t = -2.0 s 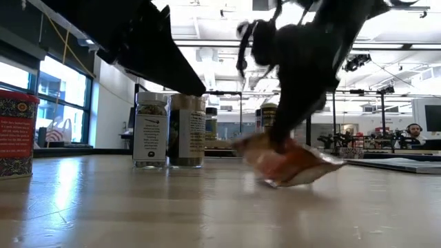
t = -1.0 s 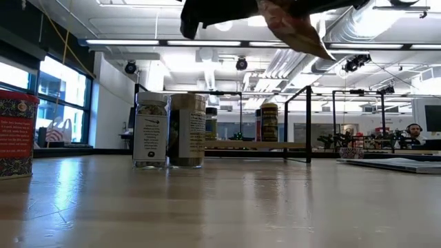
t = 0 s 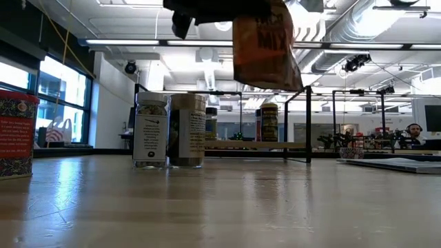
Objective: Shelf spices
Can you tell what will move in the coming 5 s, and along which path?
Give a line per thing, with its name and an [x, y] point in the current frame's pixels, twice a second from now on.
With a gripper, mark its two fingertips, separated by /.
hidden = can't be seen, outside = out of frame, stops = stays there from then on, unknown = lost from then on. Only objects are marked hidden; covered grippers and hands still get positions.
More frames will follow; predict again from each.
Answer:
orange taco seasoning packet: [265, 43] [261, 35] [265, 29] [269, 23] [264, 38] [262, 44] [258, 55] [255, 60] [243, 75] [235, 95] [237, 118]
robot's left gripper: [266, 13]/[266, 13] outside outside outside outside [265, 1]/outside [251, 18]/[253, 13] [189, 35]/[192, 30] [166, 32]/[169, 29] [168, 36]/[171, 33] [168, 37]/[170, 33]
robot's right gripper: outside [316, 17]/[306, 32] outside/[272, 16] outside outside outside/[262, 11] [271, 15]/[271, 16] [260, 31]/[260, 31] [244, 67]/[244, 67] [236, 84]/[236, 84] [236, 106]/[236, 106]

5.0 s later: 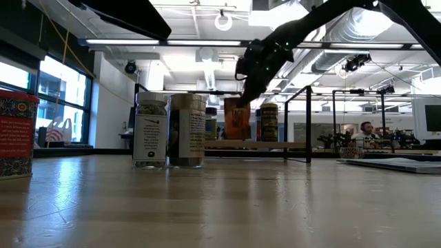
robot's left gripper: [168, 37]/[170, 33] [169, 36]/[171, 33] [169, 35]/[172, 32] [169, 35]/[172, 32] [169, 35]/[172, 32] [170, 35]/[172, 32] [172, 33]/[175, 28] outside outside outside [16, 102]/outside
robot's right gripper: [236, 106]/[236, 106] [233, 105]/[233, 105] [234, 113]/[234, 113] [235, 109]/[235, 109] [236, 110]/[237, 111] [233, 108]/[233, 110] [231, 95]/[231, 96] [247, 45]/[246, 50] outside [290, 1]/[278, 23] outside/[278, 22]

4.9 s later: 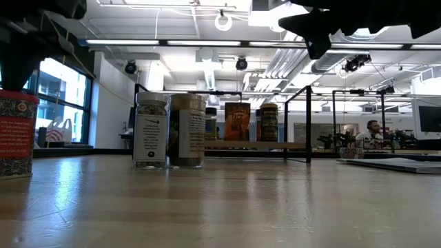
red patterned spice tin: [10, 134] [10, 134] [22, 102] [118, 84] [176, 73] hidden hidden hidden hidden hidden hidden
robot's left gripper: [12, 94]/outside [34, 123]/outside [29, 109]/outside [139, 55]/[128, 49] [177, 92]/[176, 91] [176, 122]/[173, 123] [176, 123]/[172, 124] [173, 122]/[170, 125] [175, 114]/[173, 115] [176, 83]/[175, 85] [153, 37]/[153, 33]
robot's right gripper: outside/[278, 22] outside/[278, 22] outside/[278, 22] [288, 1]/[277, 23] [288, 2]/[278, 24] [285, 7]/[277, 28] [286, 10]/[277, 31] stops

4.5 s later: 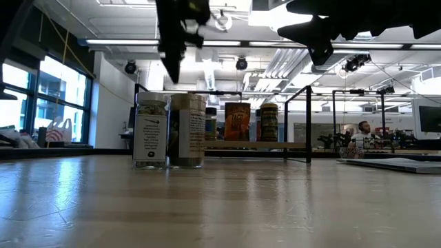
white-lidded bagel seasoning jar: [151, 130] [151, 130] [152, 130] [154, 130] [157, 130] [171, 124] [199, 111] [214, 121] [215, 125] stops
robot's left gripper: [176, 83]/[175, 85] [153, 37]/[153, 33] [132, 93]/[130, 87] [151, 95]/[155, 92] [159, 101]/[167, 95] [166, 102]/[166, 101] [205, 63]/[188, 54] [224, 101]/[211, 91] [189, 75]/[178, 61] [162, 55]/[155, 45] [158, 57]/[150, 47]
robot's right gripper: [286, 10]/[278, 32] [286, 10]/[278, 31] [286, 8]/[277, 30] [286, 9]/[277, 30] [286, 9]/[277, 30] [286, 9]/[277, 30] [294, 2]/[283, 25] [300, 12]/[285, 37] [253, 23]/[235, 50] [241, 50]/[201, 63] [239, 89]/[194, 90]

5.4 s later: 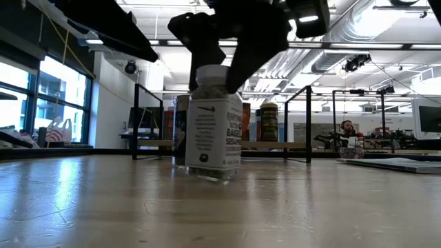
white-lidded bagel seasoning jar: [214, 123] [192, 33] [203, 69] hidden hidden hidden hidden hidden hidden hidden [197, 121]
furikake jar with dark label: [192, 131] [192, 131] [192, 131] [192, 131] [192, 131] [192, 131] [192, 131] [192, 131] [192, 131] [206, 131] [223, 131]
robot's left gripper: [158, 58]/[150, 47] [139, 48]/[134, 39] [115, 50]/[113, 45] [115, 51]/[113, 47] [114, 52]/[112, 47] [114, 52]/[112, 46] [112, 50]/[110, 43] [113, 71]/[111, 60] [153, 117]/[152, 114] [192, 145]/[195, 144] [188, 145]/[195, 148]
robot's right gripper: [232, 88]/[200, 89] [204, 6]/[189, 16] [200, 50]/[204, 55] [198, 103]/[202, 106] [194, 107]/[199, 109] [193, 100]/[199, 102] [204, 51]/[208, 55] outside [263, 75]/[264, 77] [263, 93]/[267, 94] [261, 118]/[265, 118]

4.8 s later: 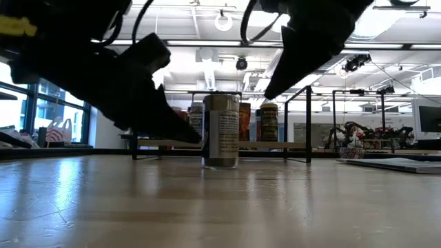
furikake jar with dark label: [220, 132] [228, 131] [233, 131] [235, 132] [238, 132] [241, 132] [241, 132] [241, 132] [241, 132] [240, 131] [235, 126]
robot's left gripper: [194, 138]/[199, 138] [199, 143]/[205, 148] [209, 138]/[211, 138] [206, 137]/[213, 138] [218, 139]/[216, 141] [220, 129]/[217, 127] [195, 143]/[196, 145] stops
robot's right gripper: [267, 97]/[272, 95] [236, 126]/[249, 129] [245, 144]/[255, 142] [254, 110]/[261, 114] [249, 142]/[257, 140] [266, 137]/[272, 134] [252, 78]/[257, 85] [241, 70]/[244, 84] [233, 100]/[238, 106] [228, 108]/[235, 115] [226, 74]/[232, 84]

